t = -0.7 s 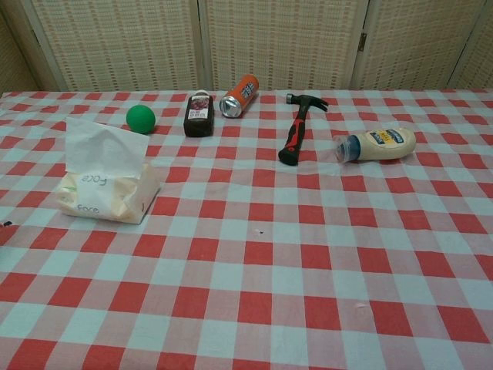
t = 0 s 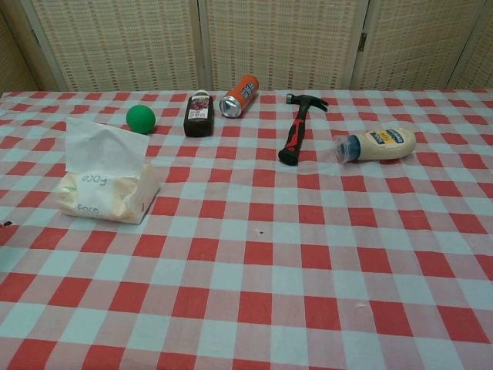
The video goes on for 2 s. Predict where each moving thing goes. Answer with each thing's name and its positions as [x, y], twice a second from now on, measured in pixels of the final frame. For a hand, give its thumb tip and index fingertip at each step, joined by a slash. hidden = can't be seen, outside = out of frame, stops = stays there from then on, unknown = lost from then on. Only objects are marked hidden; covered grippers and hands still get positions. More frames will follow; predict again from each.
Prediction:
white tissue sheet: [106, 149] [106, 149] [105, 151] [69, 154] [9, 156]
five-fingered robot hand: outside [59, 174]/[92, 118] [111, 171]/[131, 135] outside outside

